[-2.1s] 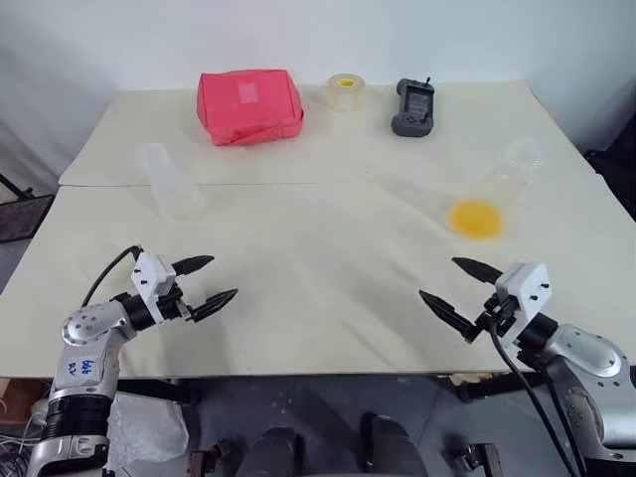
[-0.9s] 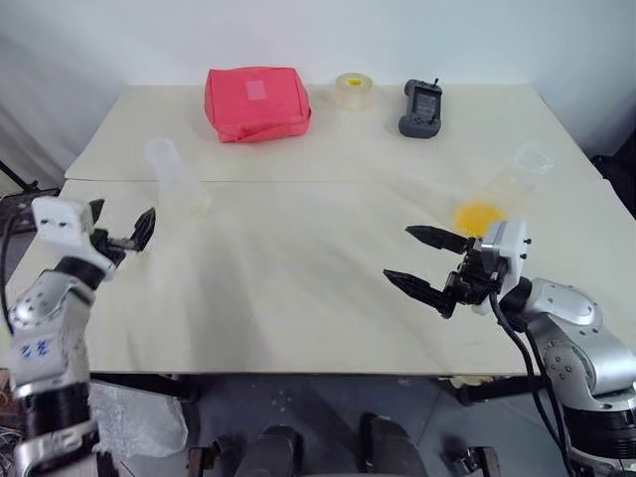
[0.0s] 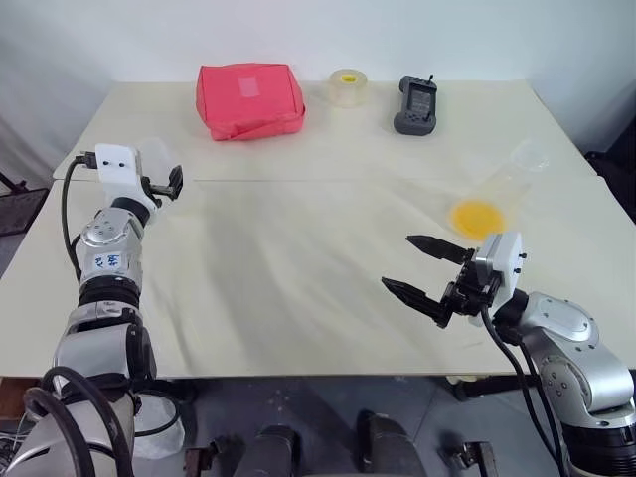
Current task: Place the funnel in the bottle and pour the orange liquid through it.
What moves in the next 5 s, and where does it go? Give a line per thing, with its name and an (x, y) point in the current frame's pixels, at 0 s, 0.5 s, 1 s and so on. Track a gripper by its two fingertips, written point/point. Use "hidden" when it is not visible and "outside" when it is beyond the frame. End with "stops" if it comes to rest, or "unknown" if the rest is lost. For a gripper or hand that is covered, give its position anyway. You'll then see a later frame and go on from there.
translucent conical bottle: (170, 179) (205, 173) (248, 166) (330, 220) (347, 240) stops
clear plastic funnel: hidden hidden hidden (115, 265) (115, 265) (115, 265) (115, 265) (115, 265) (112, 266) (109, 258) (136, 205)
left gripper: (131, 162)/(180, 165) (180, 154)/(219, 161) (239, 150)/(266, 162) (328, 193)/(342, 220) (327, 213)/(341, 245) (290, 213)/(307, 248) (138, 233)/(179, 252) (38, 272)/(92, 274) (71, 272)/(104, 274) (111, 260)/(123, 262) (142, 210)/(148, 214)
right gripper: (405, 237)/(381, 278) (412, 235)/(388, 276) (421, 233)/(397, 275) (427, 239)/(401, 282) (430, 243)/(405, 287) (430, 243)/(406, 289) (399, 256)/(393, 311) (367, 251)/(368, 311) (372, 250)/(373, 311) (382, 252)/(381, 311) (393, 243)/(387, 300)

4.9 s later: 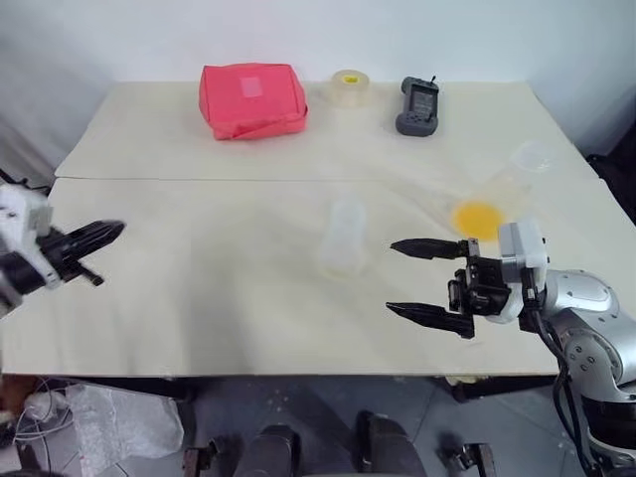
clear plastic funnel: (112, 219) (230, 153) (291, 134) (320, 164) (350, 195) (349, 200) (349, 200) (348, 200) (344, 200) stops
clear carafe for orange liquid: (499, 192) (499, 192) (499, 192) (499, 192) (499, 192) (499, 192) (499, 192) (499, 192) (498, 192) (481, 185) (448, 174)
left gripper: (119, 222)/(126, 225) (233, 165)/(237, 171) (288, 149)/(291, 154) (312, 170)/(313, 177) (335, 191)/(334, 200) (369, 164)/(341, 224) (288, 164)/(295, 213) (249, 209)/(268, 244) (245, 225)/(264, 258) (252, 216)/(271, 251) (262, 213)/(277, 251)
right gripper: (390, 245)/(386, 303) (404, 232)/(392, 286) (427, 222)/(405, 272) (441, 219)/(413, 266) (455, 217)/(421, 260) (455, 220)/(422, 264) (536, 214)/(480, 236) (573, 215)/(510, 222) (568, 178)/(507, 181) (541, 151)/(486, 158) (491, 137)/(442, 154)

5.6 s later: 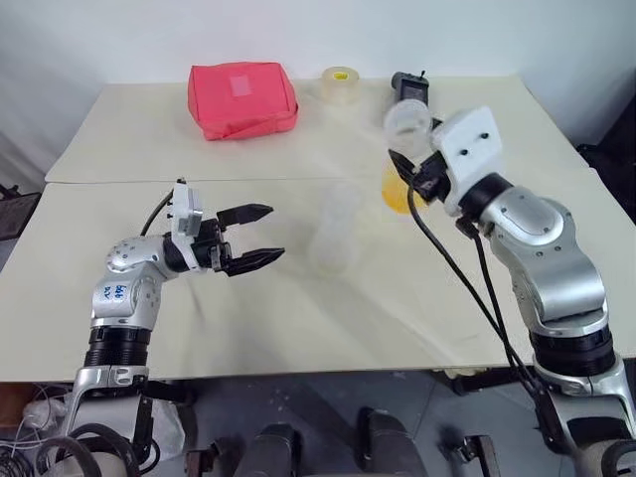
clear carafe for orange liquid: (407, 161) (392, 161) (398, 139) (403, 131) (403, 125) (402, 118) (396, 116) stops
left gripper: (274, 209)/(285, 250) (278, 211)/(284, 255) (282, 209)/(288, 254) (283, 208)/(289, 254) (284, 206)/(290, 252) stops
right gripper: (430, 119)/(389, 149) (379, 133)/(360, 177) (367, 131)/(361, 177) (365, 139)/(369, 183) (364, 138)/(373, 181) (361, 134)/(372, 176) (355, 134)/(367, 177) (350, 136)/(364, 177) (348, 140)/(363, 179) stops

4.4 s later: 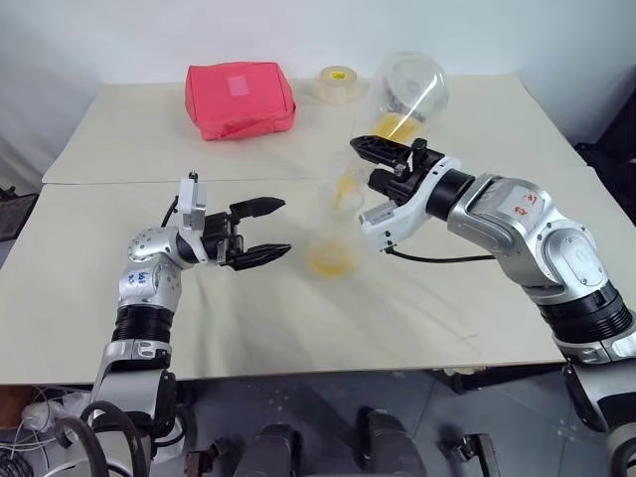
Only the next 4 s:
clear carafe for orange liquid: (392, 117) (393, 118) (394, 112) (392, 102) (387, 108) (383, 113) (396, 125) (462, 171) (468, 184)
left gripper: (286, 203)/(292, 245) (285, 202)/(292, 244) (285, 201)/(292, 243) (284, 199)/(291, 241) (284, 199)/(292, 242) (284, 200)/(292, 242) (284, 194)/(292, 236) (280, 195)/(294, 232) (264, 193)/(285, 222)
right gripper: (349, 141)/(365, 180) (350, 144)/(367, 181) (350, 141)/(368, 176) (348, 135)/(368, 168) (345, 141)/(364, 173) (342, 146)/(361, 178) (373, 108)/(359, 161) (505, 135)/(464, 148) (504, 155)/(460, 161)

